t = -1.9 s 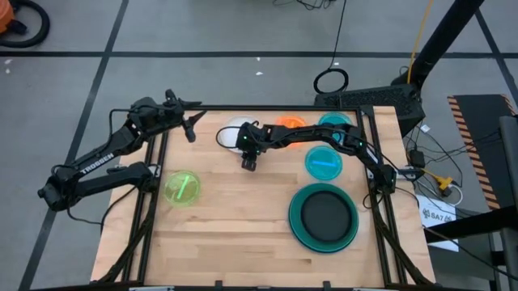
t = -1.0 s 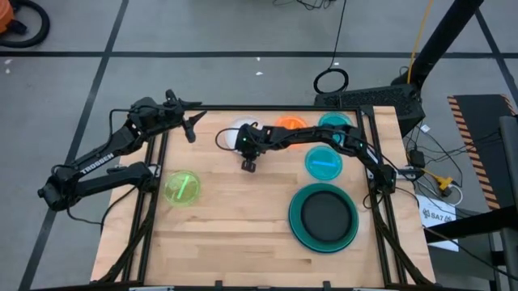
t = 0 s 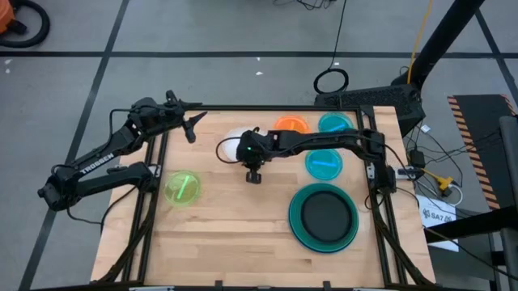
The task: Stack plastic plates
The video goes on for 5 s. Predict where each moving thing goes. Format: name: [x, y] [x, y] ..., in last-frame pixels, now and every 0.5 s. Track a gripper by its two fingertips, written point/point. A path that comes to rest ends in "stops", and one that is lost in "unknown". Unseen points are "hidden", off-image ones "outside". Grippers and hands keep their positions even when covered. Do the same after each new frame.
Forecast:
white plate: [243, 145] [250, 175] [278, 192] [312, 195] [327, 206] [328, 212] stops
robot's right gripper: [242, 164]/[242, 164] [254, 193]/[254, 193] [276, 213]/[276, 213] [303, 209]/[303, 209] [316, 220]/[317, 220] [315, 223]/[315, 222] [314, 224]/[316, 222] [301, 217]/[303, 215] [288, 194]/[290, 191] [271, 166]/[272, 163] [263, 154]/[264, 151]

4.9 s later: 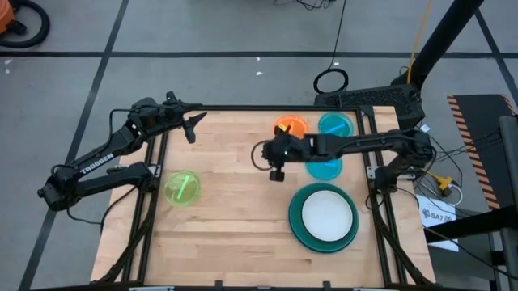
translucent orange plate: [291, 130] [291, 130] [291, 130] [291, 130] [291, 130] [291, 130] [294, 129] [295, 129] [290, 132] [282, 138] [278, 151]
robot's right gripper: [262, 155]/[263, 152] [281, 154]/[281, 153] [296, 135]/[296, 135] [286, 136]/[286, 135] [285, 148]/[288, 141] [287, 147]/[290, 141] [290, 143]/[291, 139] [290, 141]/[290, 141] [286, 144]/[286, 144] [281, 147]/[281, 147] [278, 157]/[278, 157]

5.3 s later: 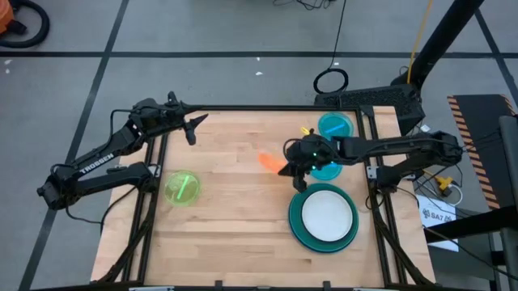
translucent orange plate: [277, 164] [284, 197] [301, 225] [335, 217] [340, 214] [338, 213] stops
robot's right gripper: [278, 172]/[278, 172] [286, 198]/[286, 198] [297, 220]/[297, 220] [327, 216]/[327, 216] [331, 210]/[331, 210] [322, 215]/[323, 214] [323, 214]/[323, 214] [320, 214]/[325, 211] [313, 202]/[319, 198] [311, 178]/[317, 175] [323, 160]/[330, 158]

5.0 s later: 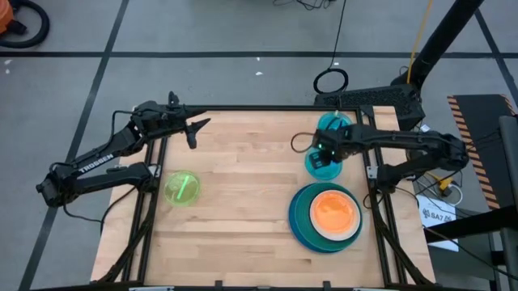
translucent blue plate: [323, 162] [323, 162] [323, 162] [323, 162] [322, 163] [321, 164] [317, 165] [316, 165] [316, 165] [315, 165] [309, 164]
robot's right gripper: [323, 160]/[330, 158] [331, 148]/[338, 146] [334, 154]/[341, 151] [331, 153]/[338, 151] [330, 152]/[336, 150] [329, 152]/[333, 150] [324, 154]/[330, 151] [324, 153]/[329, 150] [321, 155]/[326, 151] [321, 153]/[324, 151] [318, 152]/[319, 151]

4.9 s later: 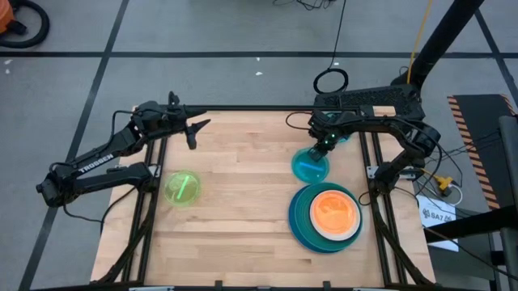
translucent blue plate: [310, 165] [305, 163] [300, 160] [291, 160] [282, 160] [274, 178] [292, 198] [310, 219] [324, 212] [330, 209] [330, 210]
robot's right gripper: [318, 152]/[319, 151] [319, 152]/[319, 152] [312, 149]/[312, 149] [304, 149]/[304, 149] [294, 145]/[294, 145] [283, 159]/[283, 159] [294, 194]/[294, 194] [316, 205]/[316, 205] [329, 188]/[329, 188] [338, 184]/[338, 184] [339, 190]/[339, 190]

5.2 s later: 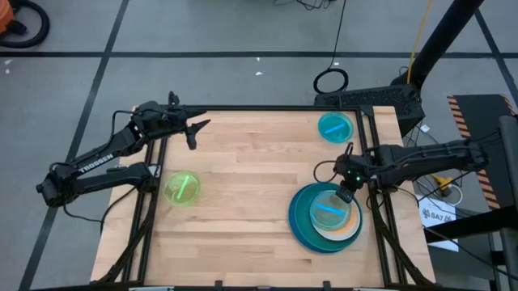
robot's left gripper: [207, 112]/[211, 120] [207, 112]/[211, 120] [207, 112]/[211, 120] [207, 112]/[211, 120] [207, 112]/[211, 120] [205, 126]/[208, 132] [201, 139]/[205, 144] [199, 162]/[202, 168] [192, 177]/[195, 183] [190, 168]/[193, 175] [193, 167]/[192, 174]
robot's right gripper: [340, 192]/[340, 192] [342, 195]/[342, 195] [340, 196]/[341, 195] [341, 197]/[344, 194] [332, 190]/[335, 187] [312, 165]/[314, 161] [302, 150]/[304, 144] stops

